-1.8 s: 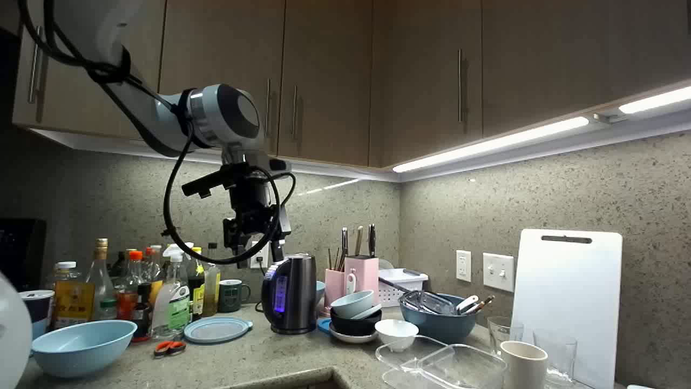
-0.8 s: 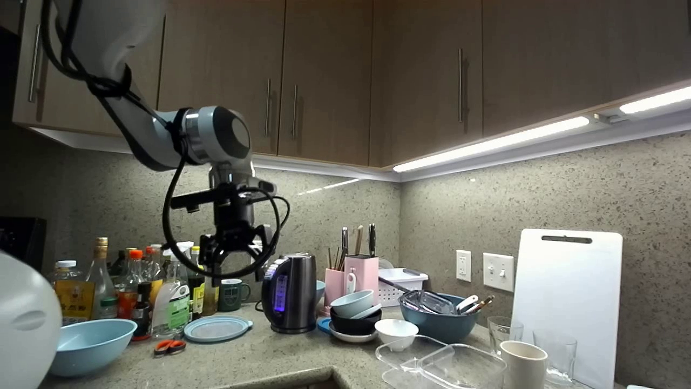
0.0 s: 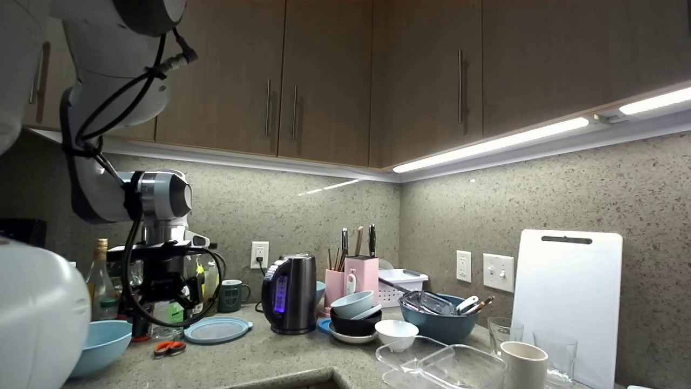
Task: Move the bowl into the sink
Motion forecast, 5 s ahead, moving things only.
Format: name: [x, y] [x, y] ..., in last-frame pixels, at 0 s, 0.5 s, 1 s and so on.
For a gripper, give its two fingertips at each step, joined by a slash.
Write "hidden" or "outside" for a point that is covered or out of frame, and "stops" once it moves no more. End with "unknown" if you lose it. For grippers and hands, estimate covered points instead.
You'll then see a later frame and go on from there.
light blue bowl: [83, 348] [83, 348] hidden hidden hidden hidden hidden hidden hidden hidden [88, 280]
gripper: [185, 328]/[140, 335] [189, 321]/[151, 320] [166, 329]/[129, 329] [122, 347]/[87, 349] [127, 340]/[113, 342] [125, 324]/[121, 325] [126, 322]/[124, 323] [106, 309]/[103, 310] [87, 281]/[85, 282] [87, 281]/[85, 281] [114, 271]/[113, 271]

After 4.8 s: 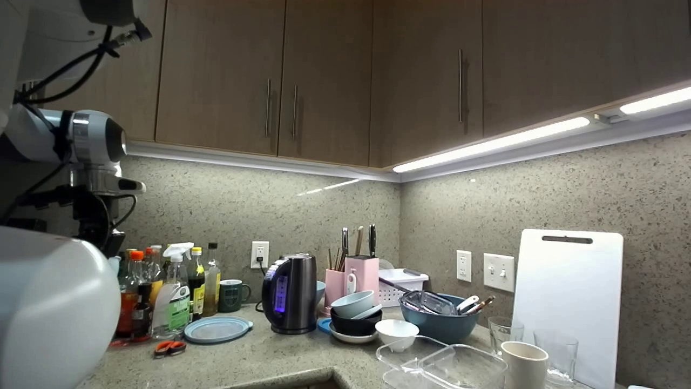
light blue bowl: [81, 281] [99, 279] [117, 278] [186, 237] [263, 190] [266, 206] [257, 232] [253, 256] [279, 256] [348, 233] [397, 220]
gripper: [100, 277]/[99, 277] [113, 272]/[112, 272] [112, 278]/[112, 278] [185, 242]/[185, 242] [266, 191]/[266, 190] [280, 181]/[281, 180] [243, 221]/[245, 220] [211, 285]/[214, 283] [236, 267]/[239, 266] [313, 239]/[316, 238] [324, 234]/[328, 233]

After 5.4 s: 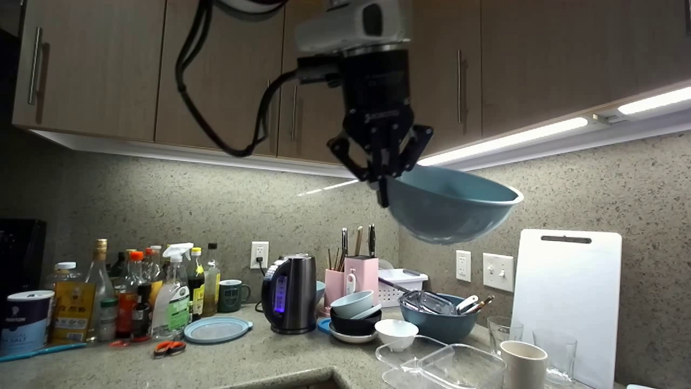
light blue bowl: [451, 204] [515, 189] [562, 233] [607, 282] [624, 294] [644, 371] [654, 388] hidden hidden hidden hidden
gripper: [384, 207]/[387, 206] [450, 185]/[454, 184] [465, 207]/[469, 207] [521, 258]/[525, 259] [539, 269]/[544, 270] [564, 346]/[570, 348] outside outside outside outside outside

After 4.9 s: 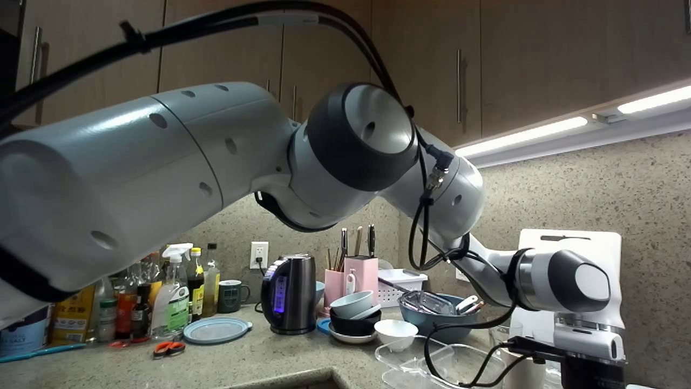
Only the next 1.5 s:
gripper: outside outside outside [547, 327]/[602, 325]

